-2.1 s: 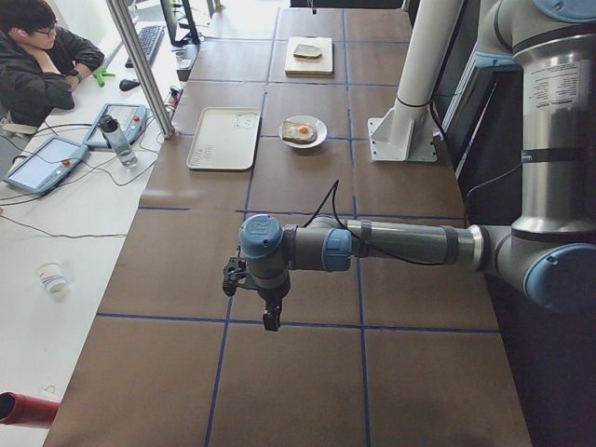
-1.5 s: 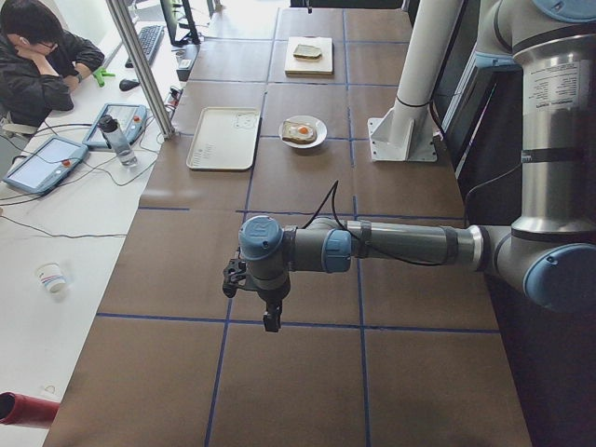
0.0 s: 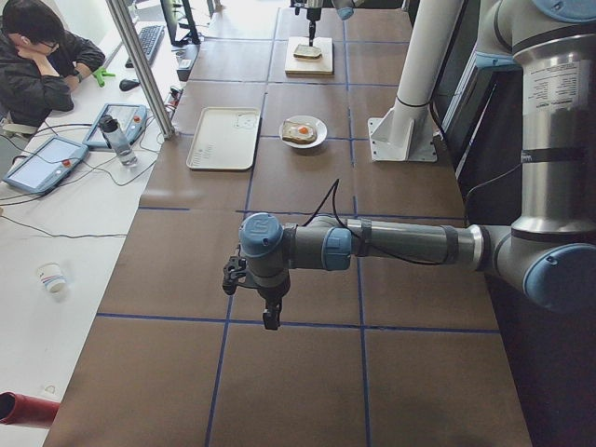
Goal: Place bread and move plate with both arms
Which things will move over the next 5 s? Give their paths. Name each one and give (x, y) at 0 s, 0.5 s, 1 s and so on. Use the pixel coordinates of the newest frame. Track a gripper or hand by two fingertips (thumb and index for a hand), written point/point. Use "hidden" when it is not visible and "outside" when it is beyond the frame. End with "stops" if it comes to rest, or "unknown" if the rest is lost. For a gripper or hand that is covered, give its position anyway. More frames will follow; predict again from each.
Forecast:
plain bread slice: (307, 51) (307, 51) (307, 51) (307, 51) (308, 53) (309, 54) (309, 55) (305, 54) (295, 53) (290, 63) (295, 88)
robot's right gripper: (311, 50)/(310, 45) (312, 53)/(312, 49) (312, 54)/(313, 50) (312, 55)/(313, 52) (312, 54)/(312, 53) (313, 53)/(313, 53) (312, 51)/(312, 50) (310, 46)/(310, 46) (301, 43)/(301, 43) (288, 51)/(288, 51) (289, 81)/(289, 82)

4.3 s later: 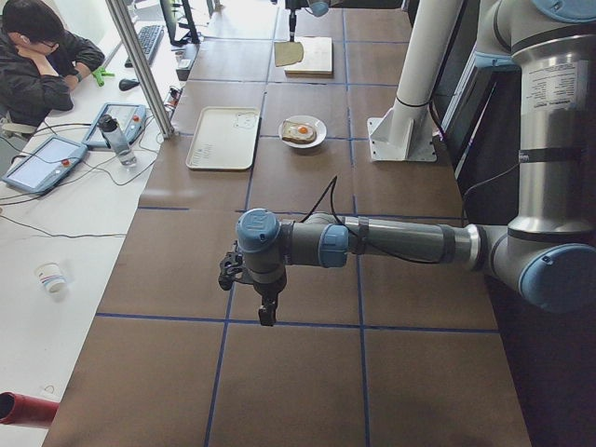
plain bread slice: (289, 53) (293, 78) (297, 102) (301, 122) (303, 128) stops
hand on the left: (25, 48)/(16, 45) (25, 48)/(16, 45) (25, 48)/(16, 45) (25, 48)/(16, 45) (27, 47)/(19, 44) (42, 40)/(45, 42) (46, 37)/(51, 39) (36, 41)/(35, 35) (33, 42)/(31, 36) stops
robot's left gripper: (273, 321)/(279, 289) (272, 321)/(279, 289) (272, 321)/(279, 288) (272, 321)/(279, 288) (272, 321)/(279, 288) (272, 319)/(278, 287) (271, 319)/(278, 287) (271, 319)/(278, 287) (271, 318)/(278, 286) (265, 307)/(274, 276) (243, 289)/(257, 259)
robot's right gripper: (292, 45)/(292, 45) (287, 68)/(287, 68) (297, 98)/(297, 98) (307, 112)/(307, 112) (308, 116)/(308, 116) (306, 117)/(306, 117) (306, 119)/(306, 119) (306, 119)/(306, 119) (296, 110)/(297, 108) (280, 84)/(280, 79) (281, 49)/(278, 42)

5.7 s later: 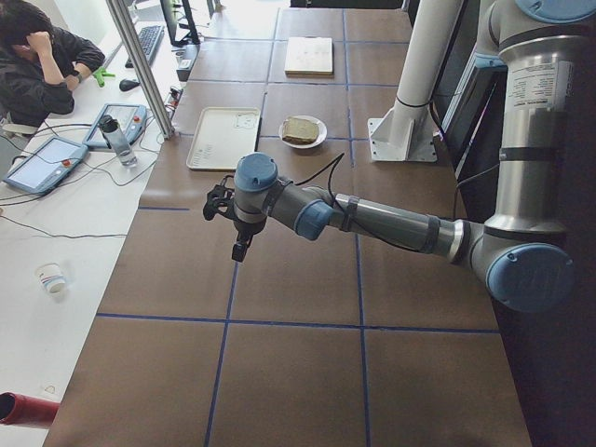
robot's left gripper: (241, 258)/(252, 230) (265, 215)/(273, 189) (287, 178)/(290, 154) (300, 161)/(301, 138) (308, 152)/(308, 130) (312, 149)/(312, 129) (311, 150)/(311, 136) (310, 151)/(310, 138) (308, 150)/(307, 138) (307, 151)/(307, 143) (306, 149)/(306, 144)
robot's right gripper: (308, 12)/(303, 5) (319, 10)/(315, 4) stops

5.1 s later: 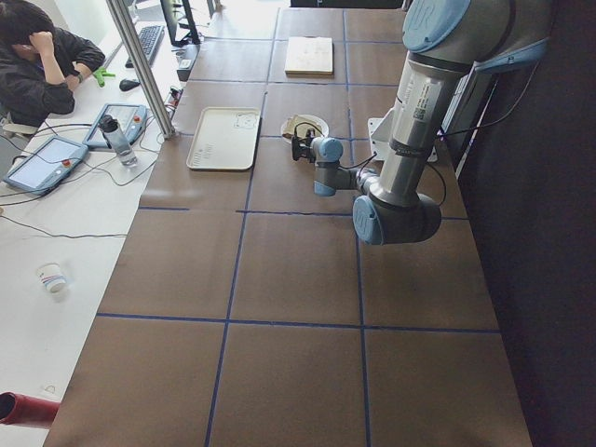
plain bread slice: (303, 126) (301, 123) (289, 121) (258, 119) (227, 118) (217, 121) (212, 124) stops
white plate with egg toast: (304, 129) (303, 127) (291, 125) (261, 124) (230, 123) (219, 127) (213, 131) stops
robot's left gripper: (306, 148)/(306, 143) (306, 143)/(306, 140) (300, 132)/(299, 131) (276, 123)/(276, 121) (238, 129)/(237, 128) (220, 142)/(220, 141) (220, 136)/(220, 135) (224, 136)/(221, 131) (235, 150)/(227, 131) (240, 158)/(237, 138) (239, 172)/(243, 154)

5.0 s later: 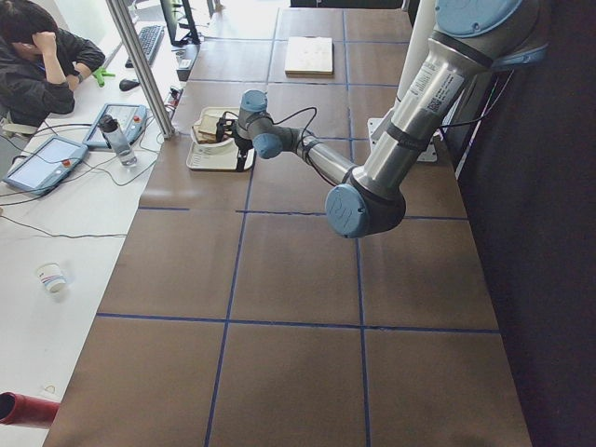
robot's left gripper: (239, 172)/(243, 154) (235, 200)/(246, 183) (229, 252)/(244, 228) (251, 298)/(264, 269) (278, 322)/(287, 290) (281, 327)/(288, 294) (283, 332)/(290, 298) stops

